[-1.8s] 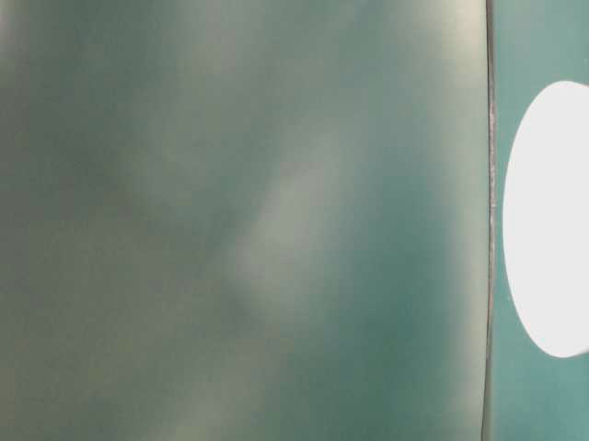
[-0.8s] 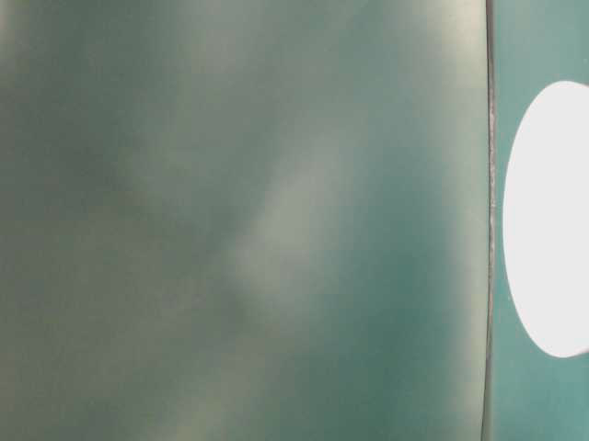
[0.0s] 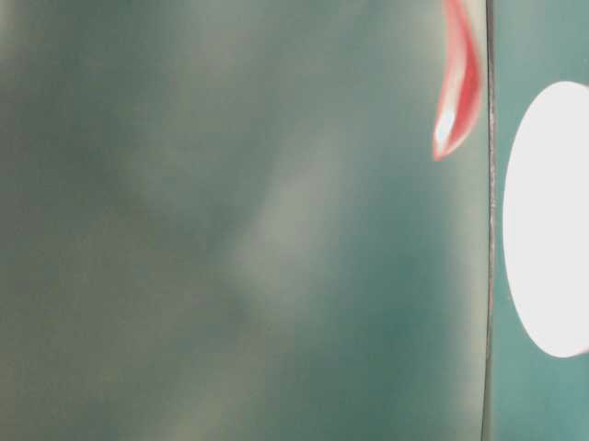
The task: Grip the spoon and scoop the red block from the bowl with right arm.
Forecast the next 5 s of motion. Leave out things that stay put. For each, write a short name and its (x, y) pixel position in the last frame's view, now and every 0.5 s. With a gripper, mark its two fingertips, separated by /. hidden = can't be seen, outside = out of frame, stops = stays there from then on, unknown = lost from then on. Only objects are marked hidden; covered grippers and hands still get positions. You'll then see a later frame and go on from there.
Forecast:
red plastic spoon: (460, 69) (404, 109) (347, 150) (395, 138) (444, 126) (482, 129) (511, 129) (535, 117) (549, 146) (543, 197) (525, 223)
robot gripper: outside outside (320, 102)/(310, 109) (359, 99)/(352, 106) (399, 97)/(393, 102) (431, 106)/(428, 112) (465, 113)/(462, 118) (502, 108)/(499, 112) (523, 139)/(521, 143) (517, 187)/(514, 191) (494, 211)/(491, 216)

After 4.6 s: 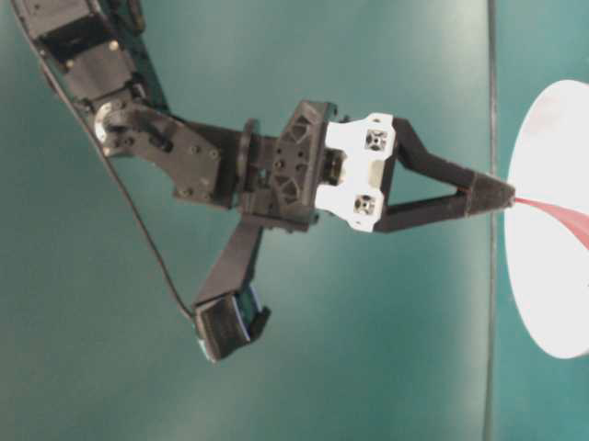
red plastic spoon: (541, 206) (521, 228) (501, 251) (493, 226) (486, 202) (484, 168) (512, 130) (539, 164) (533, 217) (507, 246) (497, 252)
red-orange block: hidden hidden (555, 321) hidden hidden hidden hidden hidden (585, 301) (566, 329) (553, 333)
robot gripper: (514, 196)/(512, 200) (488, 215)/(485, 220) (461, 235)/(458, 241) (455, 210)/(452, 215) (449, 184)/(447, 190) (446, 150)/(443, 156) (473, 116)/(470, 121) (512, 154)/(509, 159) (508, 205)/(505, 211) (475, 232)/(471, 237) (464, 238)/(460, 243)

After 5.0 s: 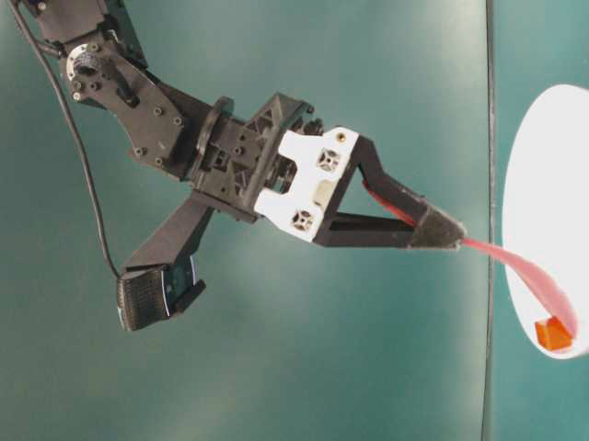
red plastic spoon: (497, 252) (485, 249) (500, 240) (494, 228) (498, 209) (478, 154) (520, 142) (535, 161) (529, 205) (526, 227) (518, 231)
red-orange block: (553, 333) (537, 337) (552, 323) (540, 318) hidden hidden hidden hidden (584, 304) (580, 312) (573, 317)
robot gripper: (464, 238)/(460, 243) (455, 232)/(451, 237) (470, 222)/(465, 228) (467, 208)/(462, 213) (474, 188)/(468, 193) (445, 138)/(441, 144) (493, 131)/(490, 137) (513, 152)/(509, 158) (507, 194)/(504, 200) (502, 214)/(498, 219) (493, 218)/(489, 223)

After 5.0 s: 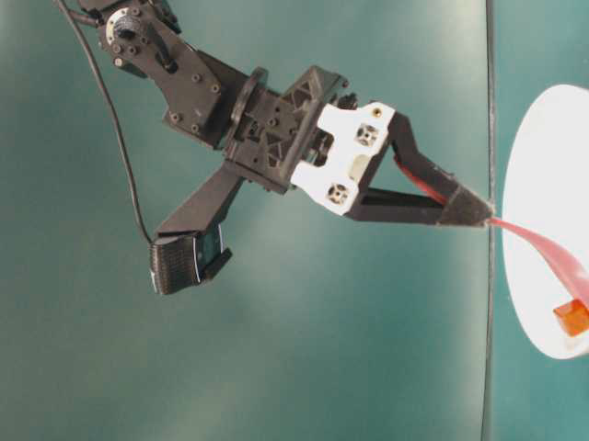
red plastic spoon: (518, 232) (497, 242) (479, 249) (473, 240) (464, 235) (455, 233) (428, 207) (375, 170) (333, 159) (295, 165) (276, 166)
red-orange block: (572, 317) (548, 324) (527, 327) (520, 320) (505, 316) (486, 315) (445, 289) (380, 248) (341, 235) (307, 240) (289, 241)
robot gripper: (492, 218)/(489, 223) (470, 226)/(465, 231) (450, 231)/(445, 236) (445, 222)/(440, 227) (440, 215)/(434, 220) (435, 209)/(427, 215) (412, 178)/(403, 185) (360, 133)/(350, 139) (317, 120)/(306, 127) (279, 129)/(267, 135) (260, 130)/(248, 137)

